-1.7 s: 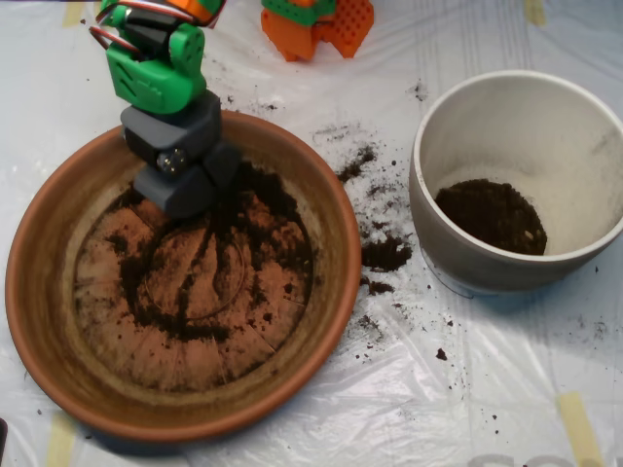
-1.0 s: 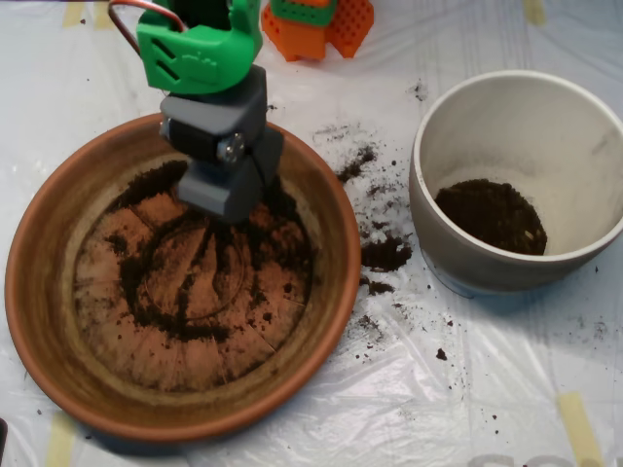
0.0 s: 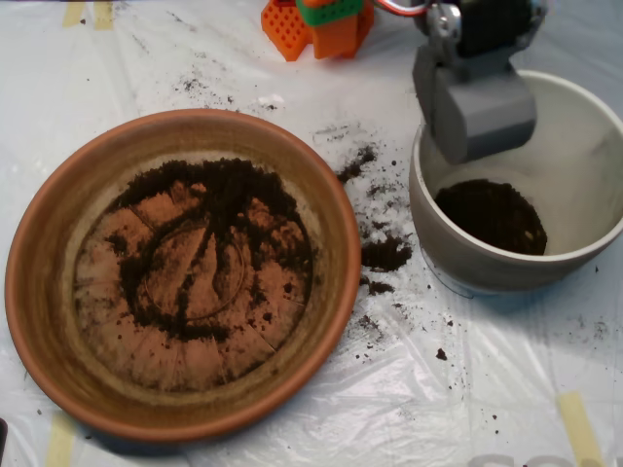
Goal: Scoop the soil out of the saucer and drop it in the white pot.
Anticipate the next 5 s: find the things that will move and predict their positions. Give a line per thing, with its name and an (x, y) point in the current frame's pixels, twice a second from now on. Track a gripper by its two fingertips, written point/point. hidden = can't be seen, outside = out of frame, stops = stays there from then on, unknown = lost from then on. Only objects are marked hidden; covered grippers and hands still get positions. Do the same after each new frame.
gripper: (466, 145)/(466, 146) (510, 155)/(564, 206) (495, 141)/(546, 193) (381, 125)/(391, 170) (252, 163)/(216, 212) (237, 188)/(206, 232) (228, 217)/(208, 255) (219, 214)/(214, 224) (243, 192)/(243, 193) (276, 171)/(276, 171) (396, 131)/(397, 131)

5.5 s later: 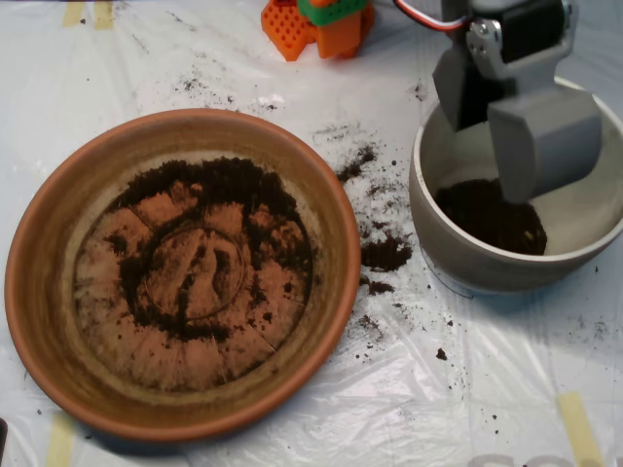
gripper: (496, 144)/(532, 178) (491, 139)/(544, 187) (429, 86)/(461, 111) (359, 64)/(368, 79) (294, 106)/(279, 127) (316, 108)/(317, 114) (388, 122)/(407, 123) (347, 147)/(350, 154) (364, 147)/(364, 147) stops

